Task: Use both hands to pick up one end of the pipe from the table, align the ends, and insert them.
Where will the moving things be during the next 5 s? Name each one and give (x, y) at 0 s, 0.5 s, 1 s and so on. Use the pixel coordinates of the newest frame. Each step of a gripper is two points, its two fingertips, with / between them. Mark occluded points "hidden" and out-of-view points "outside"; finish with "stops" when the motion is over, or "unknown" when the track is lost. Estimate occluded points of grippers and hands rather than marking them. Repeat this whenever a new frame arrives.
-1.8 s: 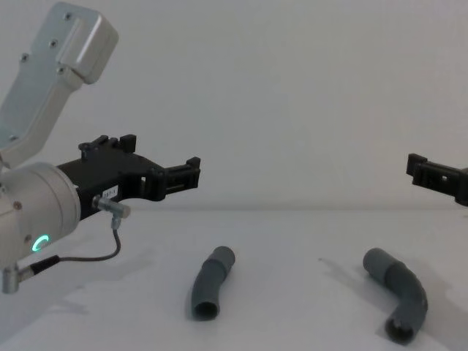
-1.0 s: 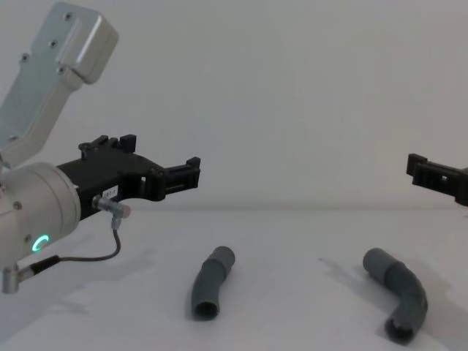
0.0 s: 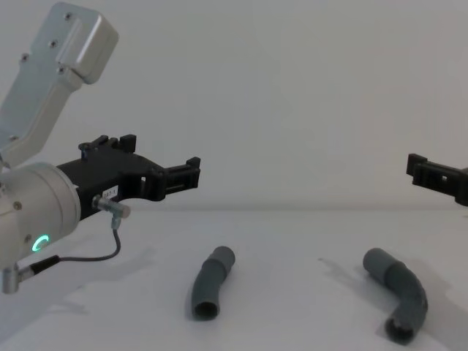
robot's left gripper: (136, 140)/(197, 164) (138, 155)/(199, 181) (140, 192)/(201, 224) (137, 198)/(196, 234) (150, 199)/(207, 230) (162, 200)/(219, 228) (171, 211)/(227, 239) (189, 229)/(245, 257) (196, 243)/(254, 268) (199, 254)/(257, 276) (202, 260)/(260, 281)

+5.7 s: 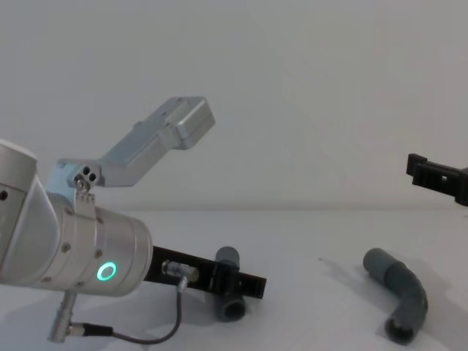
gray hose with open socket: (402, 293) (402, 293) (402, 293) (402, 293) (402, 293) (402, 293) (402, 293) (402, 293) (402, 293) (397, 295) (390, 296)
robot's left gripper: (211, 271)/(263, 287) (223, 276)/(250, 284) stops
robot's right gripper: (412, 156)/outside (412, 156)/outside (412, 156)/outside (411, 177)/outside (391, 219)/(461, 210) (364, 248)/(435, 237) (361, 260)/(432, 251) (357, 270)/(428, 262) (354, 275)/(425, 270) (362, 277)/(411, 273) (379, 276)/(396, 275)

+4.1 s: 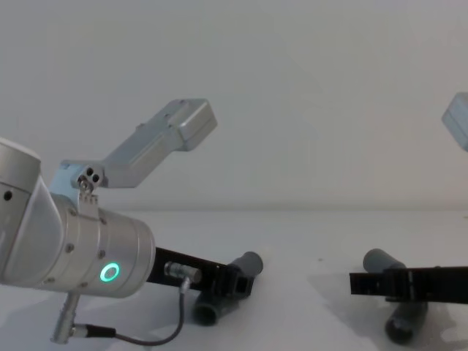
gray hose with white connector: (227, 287) (227, 287) (228, 287) (229, 287) (242, 270) (235, 259) (224, 250) (217, 242) (224, 236) (231, 230) (231, 233)
gray hose with open socket: (402, 293) (396, 295) (390, 296) (390, 293) (383, 258) (391, 246) (403, 240) (414, 239) (420, 255) (426, 272) (427, 273)
robot's left gripper: (226, 278)/(248, 284) (226, 278)/(248, 284) (227, 278)/(248, 284) (228, 278)/(249, 285) (244, 262)/(265, 272) (242, 248)/(260, 262) (221, 250)/(235, 266) (227, 234)/(238, 250) (242, 226)/(249, 242) stops
robot's right gripper: (354, 276)/(424, 270) (366, 277)/(407, 274) (380, 276)/(395, 275) (380, 275)/(393, 274) (371, 241)/(384, 239) (370, 210)/(381, 206) (385, 209)/(393, 202) (399, 230)/(403, 219) (415, 260)/(414, 247) (427, 271)/(424, 257) (429, 274)/(426, 259)

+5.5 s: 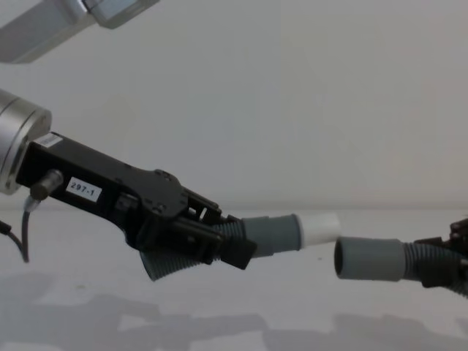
gray hose with white connector: (236, 241) (226, 245) (220, 248) (216, 250) (213, 252) (217, 252) (215, 257) (215, 255) (216, 253) (218, 252) (222, 249)
gray hose with open socket: (419, 264) (418, 259) (417, 257) (416, 256) (415, 255) (413, 254) (407, 244) (404, 247) (401, 250) (399, 248) (398, 246)
robot's left gripper: (249, 236)/(252, 253) (241, 244)/(244, 260) (228, 240)/(232, 256) (227, 245)/(230, 262) (225, 248)/(227, 265) (230, 247)/(232, 264) (228, 252)/(230, 269) (227, 251)/(228, 266) (227, 249)/(229, 265) (230, 248)/(231, 264) (233, 246)/(235, 261)
robot's right gripper: (420, 265)/(417, 251) (418, 256)/(415, 243) (418, 258)/(416, 244) (417, 256)/(415, 242) (414, 254)/(412, 241) (412, 254)/(410, 241) (405, 243)/(403, 230) (396, 244)/(394, 231) (393, 247)/(392, 234) (392, 245)/(390, 232) (390, 242)/(388, 229)

